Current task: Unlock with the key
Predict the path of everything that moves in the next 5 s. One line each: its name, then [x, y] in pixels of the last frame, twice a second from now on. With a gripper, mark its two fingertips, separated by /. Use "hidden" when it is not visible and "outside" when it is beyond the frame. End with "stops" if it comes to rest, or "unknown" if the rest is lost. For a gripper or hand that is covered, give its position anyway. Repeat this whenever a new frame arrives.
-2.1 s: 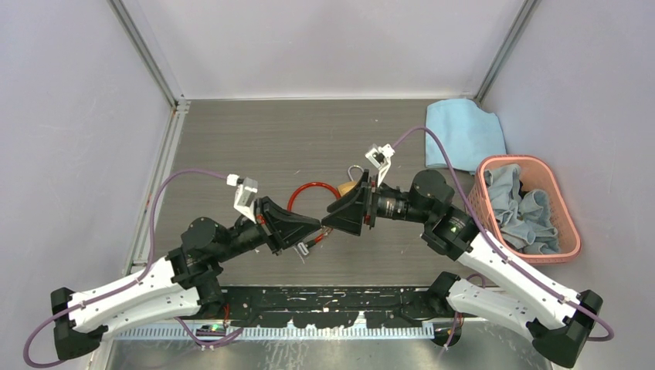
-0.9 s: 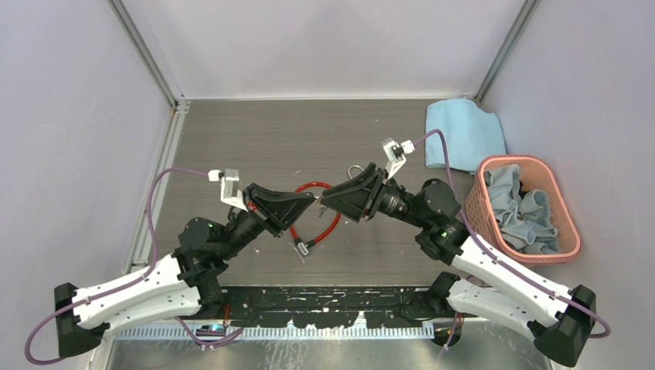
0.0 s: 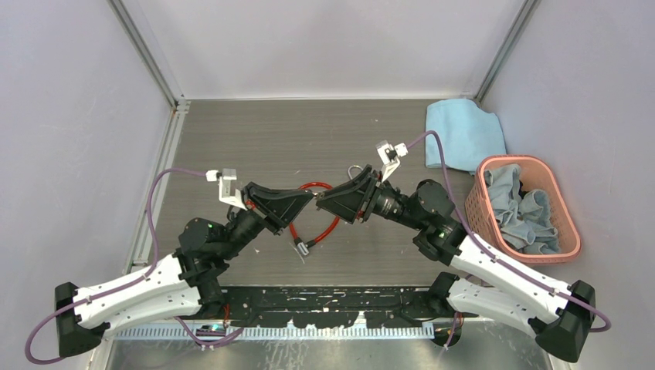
small silver keys: [317, 200] [317, 200] [318, 200] [319, 200] [317, 200] [317, 201] [317, 201] [323, 198] [343, 200] [360, 205] [370, 210]
robot's left gripper: [311, 190]/[311, 191] [311, 190]/[312, 190] [314, 189]/[314, 190] [312, 187]/[313, 188] [310, 188]/[310, 188] [311, 188]/[311, 189] [309, 189]/[310, 190] [299, 191]/[308, 199] [280, 196]/[302, 207] [303, 217]/[310, 238] [299, 223]/[299, 242]
robot's right gripper: [317, 200]/[320, 193] [320, 196]/[323, 190] [318, 197]/[320, 193] [319, 195]/[319, 193] [316, 198]/[318, 195] [317, 197]/[317, 195] [318, 197]/[318, 196] [324, 198]/[325, 197] [348, 194]/[349, 193] [363, 202]/[365, 202] [374, 208]/[375, 208]

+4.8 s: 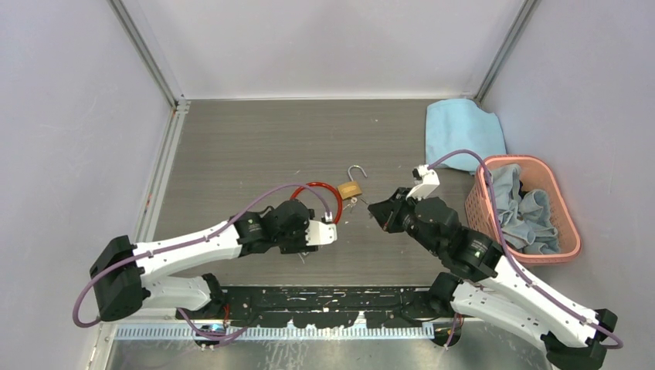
red cable lock: [314, 218] [313, 216] [307, 215] [288, 214] [288, 213] [291, 212] [293, 209] [293, 204] stops
small silver keys: [367, 208] [373, 211] [379, 214] [381, 216] [382, 219] [383, 220] [385, 221] [389, 222] [391, 223] stops
robot's left gripper: [297, 222]/[299, 241] [303, 231]/[301, 249] [303, 241]/[301, 250] [303, 240]/[303, 246] [306, 235]/[306, 247] [313, 233]/[313, 244] [311, 210]/[315, 224] [296, 177]/[314, 194] [296, 181]/[315, 196] [298, 180]/[317, 195] [297, 181]/[314, 200]
robot's right gripper: [370, 206]/[372, 206] [376, 210]/[378, 210] [380, 213]/[381, 213] [382, 215]/[383, 215] [384, 218]/[385, 218] [384, 219]/[386, 219] [386, 220]/[388, 220] [391, 222]/[392, 222] stops

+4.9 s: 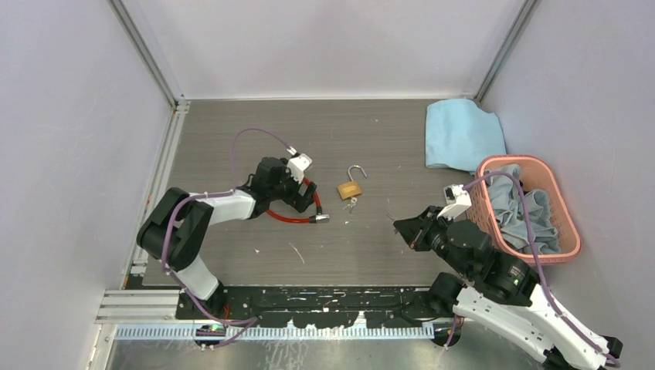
red cable lock: [294, 200] [294, 200] [297, 198] [302, 196] [301, 196] [301, 196] [301, 196] [302, 197] [305, 208] [314, 216] [321, 220]
small silver keys: [394, 224] [394, 224] [394, 224] [394, 224] [395, 224] [398, 224] [399, 225] [399, 225] [388, 239] [371, 251] [358, 257]
robot's left gripper: [295, 182]/[314, 200] [295, 178]/[314, 197] [291, 177]/[313, 193] [295, 172]/[316, 189] [304, 182]/[320, 203] [311, 191]/[323, 213] [317, 207]/[326, 226] [325, 211]/[326, 214] [323, 224]/[324, 229] [331, 235]/[331, 241] [332, 243]/[331, 249]
robot's right gripper: [395, 222]/[396, 222] [395, 222]/[396, 222] [395, 222]/[396, 222] [395, 222]/[397, 222] [397, 222]/[398, 222] [401, 223]/[402, 223] [401, 223]/[402, 223] [400, 223]/[402, 223] [389, 233]/[390, 233] [371, 260]/[373, 261] [357, 256]/[358, 256]

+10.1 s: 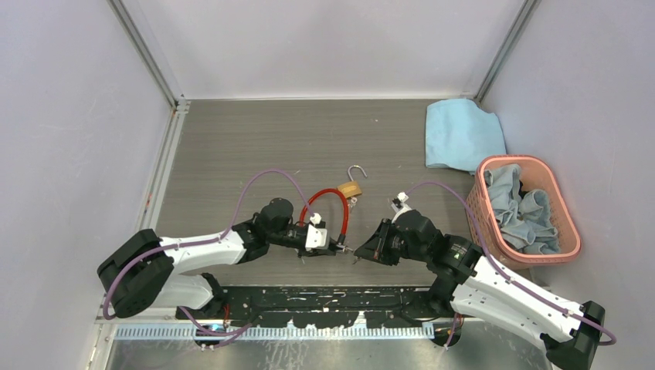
red cable lock: [324, 219] [324, 219] [324, 219] [324, 219] [324, 221] [322, 223] [319, 224] [314, 225] stops
robot's right gripper: [356, 253]/[357, 254] [356, 253]/[357, 254] [356, 254]/[357, 254] [355, 253]/[356, 254] [354, 255]/[355, 256] [351, 257]/[353, 257] [350, 256]/[352, 256] [346, 257]/[347, 257] [346, 255]/[347, 256] [341, 256]/[342, 257] [342, 252]/[344, 252]

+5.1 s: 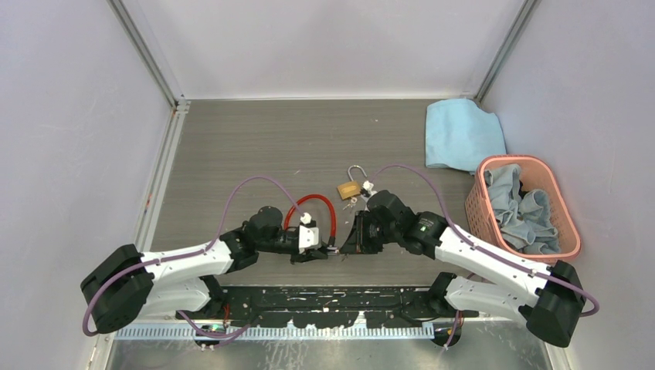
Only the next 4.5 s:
red cable lock: [310, 224] [309, 226] [313, 216] [314, 192] [328, 185] [328, 188] [328, 198] [329, 208] stops
small silver keys: [341, 252] [337, 261] [336, 252] [334, 232] [327, 226] [344, 227] [355, 231] [365, 236] stops
robot's left gripper: [329, 249]/[329, 255] [327, 254]/[327, 260] [325, 244]/[325, 250] [326, 222]/[327, 228] [326, 208]/[329, 214] [334, 230]/[335, 231] [325, 222]/[332, 237] [323, 227]/[329, 253] [342, 223]/[346, 246] [349, 223]/[352, 239]
robot's right gripper: [342, 251]/[343, 251] [339, 257]/[340, 258] [336, 250]/[337, 251] [336, 231]/[336, 233] [323, 217]/[323, 219] [344, 225]/[345, 227] [354, 230]/[355, 231] [365, 236]/[367, 237] stops

